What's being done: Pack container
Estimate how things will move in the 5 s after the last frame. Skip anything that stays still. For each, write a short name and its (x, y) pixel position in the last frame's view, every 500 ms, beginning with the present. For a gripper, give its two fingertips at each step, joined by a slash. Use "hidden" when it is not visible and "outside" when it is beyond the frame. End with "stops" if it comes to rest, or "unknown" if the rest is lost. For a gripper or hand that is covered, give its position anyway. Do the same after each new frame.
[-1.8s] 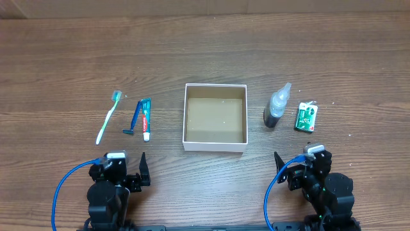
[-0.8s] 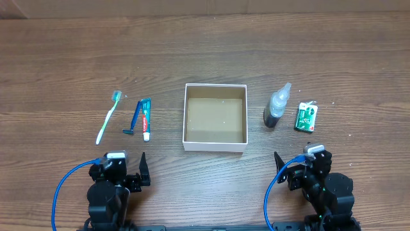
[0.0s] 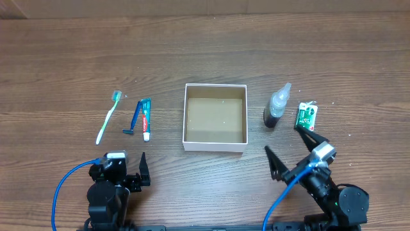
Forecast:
clear bottle with dark liquid: (277, 107) (277, 107) (277, 107) (277, 107) (263, 107) (229, 107) (230, 104) (230, 104) hidden (230, 104) (230, 104)
green soap packet: (306, 117) (306, 117) (306, 117) (306, 117) (306, 117) hidden (306, 117) (307, 120) hidden (219, 130) (219, 130)
robot's left gripper: (109, 155)/(143, 154) (109, 155)/(143, 154) (109, 155)/(143, 154) (109, 155)/(143, 154) (109, 155)/(143, 154) (109, 155)/(143, 154) (109, 155)/(143, 154) (109, 155)/(143, 154) (109, 155)/(143, 154) (109, 155)/(143, 154) (114, 147)/(148, 148)
robot's right gripper: (267, 145)/(299, 125) (278, 128)/(310, 119) (271, 81)/(302, 89) (275, 100)/(289, 104) (266, 101)/(281, 101) (223, 96)/(252, 96) (310, 94)/(340, 111) (303, 118)/(315, 123) (241, 125)/(255, 120) (219, 143)/(242, 121) (318, 84)/(349, 105)

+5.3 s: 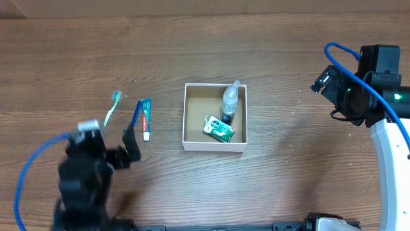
green and white toothbrush: (108, 117) (108, 117) (112, 123) (144, 124) (194, 120) (205, 120) stops
blue razor: (133, 119) (133, 119) (133, 119) (133, 119) (133, 119) (133, 119) (133, 119) (133, 119) (132, 123) (167, 105) (191, 104)
robot's left gripper: (95, 135)/(131, 128) (91, 103)/(123, 101) (111, 105)/(120, 105) (133, 67)/(133, 67) (211, 90)/(220, 92) (109, 105)/(135, 99) (125, 121)/(146, 117) (120, 109)/(142, 106) (129, 121)/(135, 121) (152, 85)/(152, 85) (176, 113)/(204, 111)

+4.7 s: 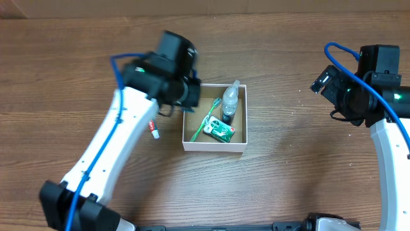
blue razor: (192, 92) (190, 111) (190, 127) stops
toothpaste tube: (149, 118) (149, 118) (156, 118) (191, 111) (213, 114) (215, 123) stops
robot's left gripper: (192, 95)/(192, 95) (140, 102)/(172, 93) (145, 122)/(155, 119) (165, 80)/(166, 80) (186, 107)/(219, 108) (52, 91)/(98, 73) (55, 88)/(100, 71) (55, 88)/(100, 71) (55, 88)/(100, 71) (43, 86)/(93, 76) (93, 131)/(130, 126)
robot's right gripper: (317, 85)/(347, 105) (317, 85)/(347, 106) (317, 85)/(347, 105) (317, 85)/(347, 105) (317, 85)/(347, 105) (317, 85)/(347, 105) (338, 86)/(374, 106) (287, 148)/(318, 144) stops

